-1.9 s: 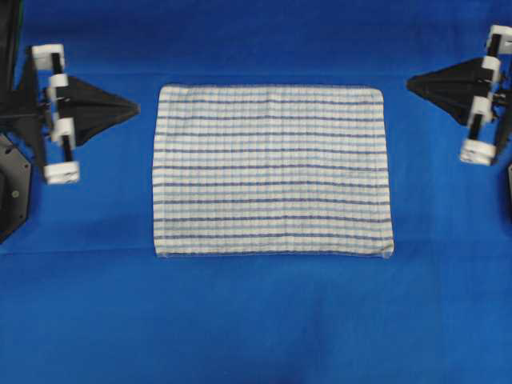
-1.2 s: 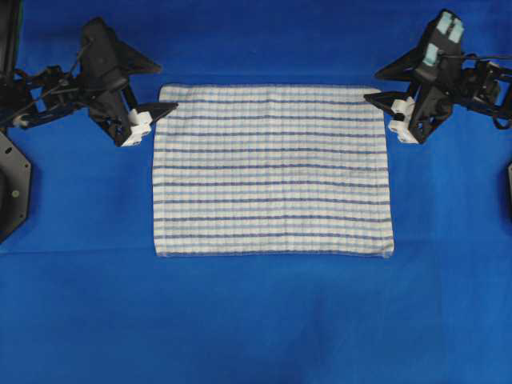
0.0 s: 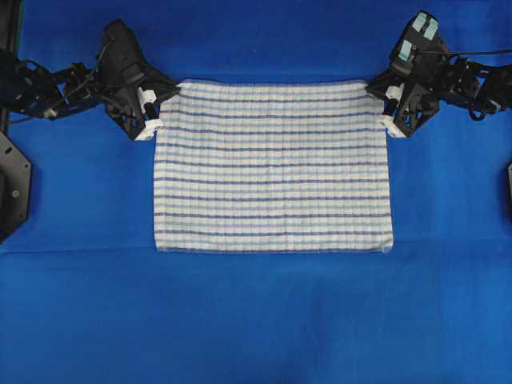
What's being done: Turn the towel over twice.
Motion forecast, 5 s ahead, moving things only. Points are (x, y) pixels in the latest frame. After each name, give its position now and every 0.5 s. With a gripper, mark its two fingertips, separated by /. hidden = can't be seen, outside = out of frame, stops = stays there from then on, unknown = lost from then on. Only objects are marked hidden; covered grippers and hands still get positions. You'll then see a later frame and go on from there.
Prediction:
blue-striped white towel: (273, 166) (276, 110) (280, 65) (285, 35) (289, 44) (282, 120) (278, 150) (278, 163) (278, 171) stops
robot's left gripper: (170, 84)/(172, 88) (180, 27)/(182, 31) outside outside (176, 8)/(179, 14) (179, 134)/(179, 140) (178, 207)/(177, 212) (181, 225)/(180, 231) (189, 216)/(184, 242) (192, 197)/(183, 245) (179, 149)/(174, 203)
robot's right gripper: (369, 95)/(376, 82) (382, 42)/(391, 29) outside outside (413, 36)/(422, 17) (396, 144)/(399, 125) (383, 228)/(382, 209) (383, 251)/(381, 233) (386, 254)/(384, 229) (395, 252)/(387, 199) (412, 191)/(410, 133)

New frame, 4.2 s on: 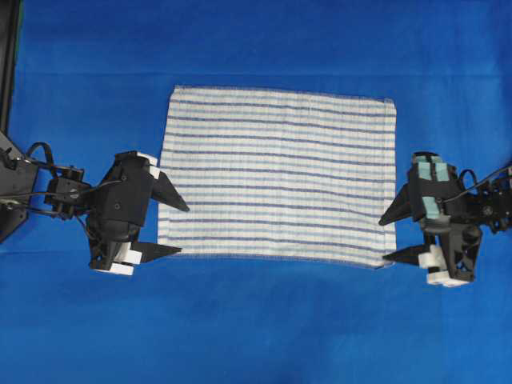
blue-striped white towel: (278, 175) (278, 175) (278, 175) (278, 175) (278, 175) (278, 175) (278, 173) (276, 143) (273, 70) (274, 24) (279, 9)
robot's left gripper: (193, 209)/(183, 256) (190, 172)/(183, 222) (177, 148)/(172, 202) (180, 100)/(185, 149) (186, 77)/(197, 117) (183, 71)/(197, 107) (182, 88)/(184, 92) (185, 66)/(187, 70) outside outside outside
robot's right gripper: (389, 267)/(383, 215) (400, 220)/(395, 165) (410, 189)/(409, 131) (389, 142)/(401, 93) (373, 120)/(393, 82) (372, 122)/(391, 88) (378, 111)/(384, 100) (377, 84)/(384, 72) outside outside outside

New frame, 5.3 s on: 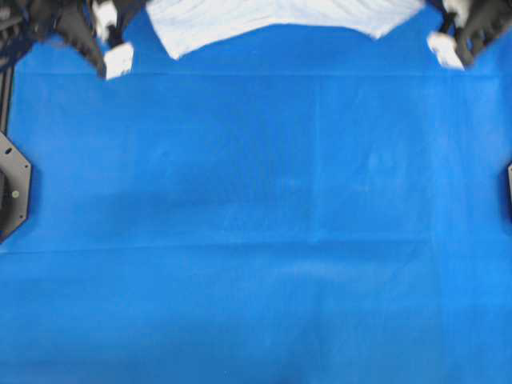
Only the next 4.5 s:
blue-striped white towel: (280, 10) (279, 62) (278, 115) (277, 150) (277, 158) (277, 161) stops
robot's left gripper: outside (167, 104)/(168, 110) (174, 199)/(173, 205) (175, 217)/(174, 223) (180, 212)/(176, 230) (185, 195)/(173, 243) (167, 141)/(161, 196) (114, 116)/(111, 174) (90, 122)/(89, 174) (87, 125)/(86, 175)
robot's right gripper: outside (402, 136)/(406, 119) (391, 204)/(392, 187) (383, 229)/(383, 214) (383, 236)/(383, 207) (385, 238)/(383, 189) (423, 185)/(424, 128) (459, 159)/(465, 102) (462, 159)/(469, 109) (458, 164)/(464, 115)

